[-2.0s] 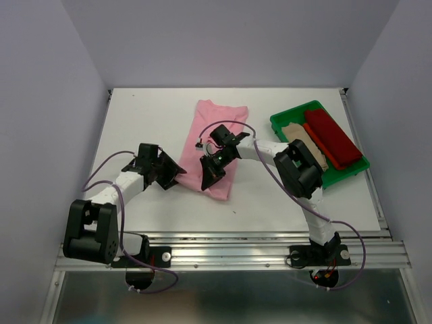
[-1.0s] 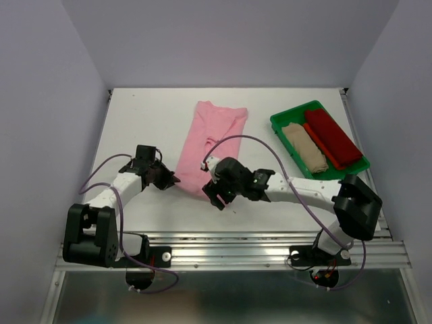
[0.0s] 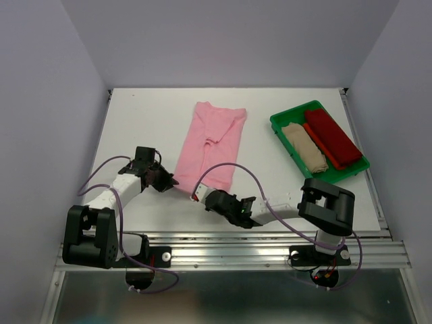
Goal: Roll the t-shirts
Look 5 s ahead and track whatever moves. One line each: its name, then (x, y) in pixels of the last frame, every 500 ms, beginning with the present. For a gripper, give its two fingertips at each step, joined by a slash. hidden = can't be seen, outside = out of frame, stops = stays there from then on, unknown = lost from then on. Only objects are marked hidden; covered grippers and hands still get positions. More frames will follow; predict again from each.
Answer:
robot's left gripper: (177, 183)/(177, 183) (175, 185)/(175, 185) (174, 184)/(174, 184) (174, 177)/(174, 177) (176, 174)/(176, 174) (178, 172)/(178, 172) (178, 173)/(179, 172) (170, 168)/(180, 159) (172, 161)/(172, 161) (167, 159)/(171, 155) (176, 156)/(176, 156)
robot's right gripper: (220, 195)/(220, 195) (218, 202)/(218, 202) (215, 206)/(215, 206) (213, 206)/(213, 206) (214, 203)/(214, 203) (214, 200)/(214, 200) (216, 195)/(218, 195) (218, 189)/(221, 189) stops

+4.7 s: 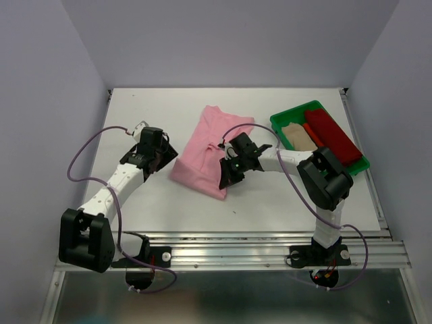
robot's left gripper: (166, 160)/(175, 153) (181, 159)/(181, 159) (182, 166)/(182, 166) (182, 168)/(182, 168) (178, 154)/(179, 153) (178, 165)/(178, 165) (178, 167)/(178, 167) (159, 146)/(159, 146) (145, 153)/(145, 153) (147, 155)/(147, 155) (147, 157)/(147, 157)
robot's right gripper: (220, 188)/(220, 188) (219, 186)/(219, 186) (219, 184)/(219, 184) (218, 183)/(224, 181) (216, 178)/(217, 177) (220, 186)/(220, 186) (222, 183)/(222, 183) (197, 183)/(204, 177) (196, 190)/(202, 180) (196, 187)/(202, 176) (198, 181)/(198, 181)

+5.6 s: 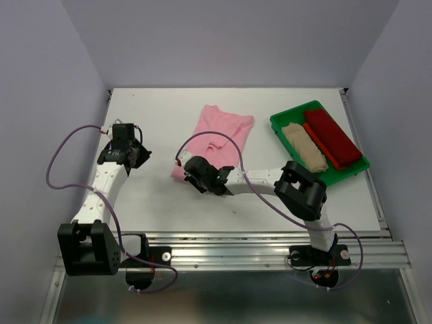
pink t-shirt: (213, 151) (211, 154) stops
robot's left gripper: (147, 157)/(147, 157) (147, 157)/(147, 157) (150, 159)/(150, 159) (167, 174)/(167, 174) (175, 175)/(175, 175) (178, 172)/(178, 172) stops
robot's right gripper: (198, 181)/(198, 181) (192, 178)/(192, 178) (192, 189)/(192, 189) (193, 185)/(193, 185) (194, 185)/(194, 185) (192, 183)/(197, 184) (201, 180)/(212, 176) (207, 194)/(218, 184) (210, 192)/(216, 187) (213, 193)/(216, 190) (211, 190)/(211, 190)

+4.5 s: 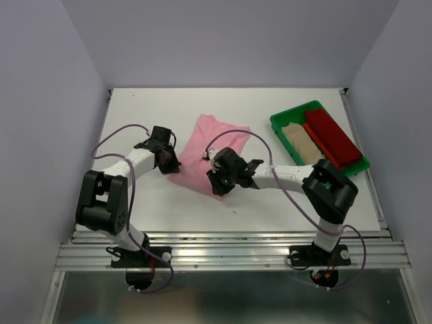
robot's left gripper: (179, 170)/(179, 170) (178, 170)/(178, 170) (178, 168)/(178, 168) (180, 166)/(180, 166) (182, 169)/(182, 169) (181, 168)/(181, 168) (180, 168)/(180, 168) (177, 168)/(177, 168) (174, 169)/(174, 169) (172, 168)/(172, 168) (140, 147)/(140, 147)
robot's right gripper: (213, 193)/(216, 190) (211, 190)/(211, 190) (209, 185)/(209, 185) (211, 186)/(211, 186) (211, 178)/(220, 174) (210, 181)/(210, 181) (216, 181)/(216, 181) (200, 169)/(200, 169) (196, 175)/(196, 175) (197, 168)/(198, 168) (189, 185)/(197, 175)

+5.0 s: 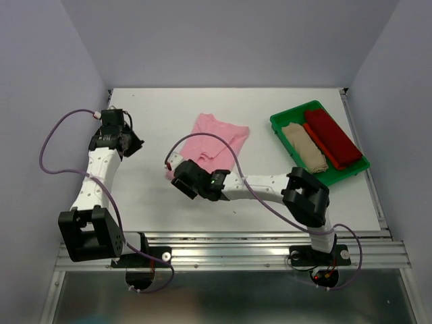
pink t-shirt: (208, 155) (208, 155) (208, 154) (205, 157) (200, 164) stops
robot's left gripper: (140, 147)/(140, 147) (140, 149)/(140, 149) (141, 149)/(141, 149) (141, 149)/(141, 149) (141, 151)/(141, 151) (149, 164)/(149, 164) (168, 175)/(168, 175) (171, 176)/(171, 176) (172, 174)/(172, 174) stops
robot's right gripper: (189, 185)/(197, 175) (195, 187)/(201, 176) (197, 179)/(197, 179) (194, 186)/(194, 186) (190, 185)/(190, 185) (189, 192)/(189, 192) (190, 186)/(190, 186) (191, 186)/(191, 186) (196, 182)/(205, 178) (203, 198)/(212, 193) (201, 197)/(211, 192)

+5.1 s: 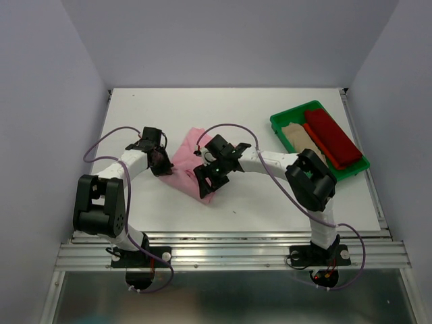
robot's left gripper: (171, 172)/(171, 172) (171, 171)/(171, 171) (170, 171)/(170, 171) (170, 170)/(170, 170) (170, 171)/(170, 171) (171, 171)/(171, 171) (171, 171)/(171, 171) (171, 171)/(171, 171) (171, 167)/(171, 167) (169, 164)/(169, 164) (178, 165)/(178, 165)
robot's right gripper: (200, 197)/(210, 192) (200, 191)/(211, 184) (199, 194)/(207, 188) (199, 195)/(199, 195) (201, 193)/(201, 193) (204, 189)/(210, 186) (201, 179)/(204, 178) (207, 186)/(207, 186) (193, 174)/(193, 174) (186, 179)/(186, 179) (192, 175)/(192, 175)

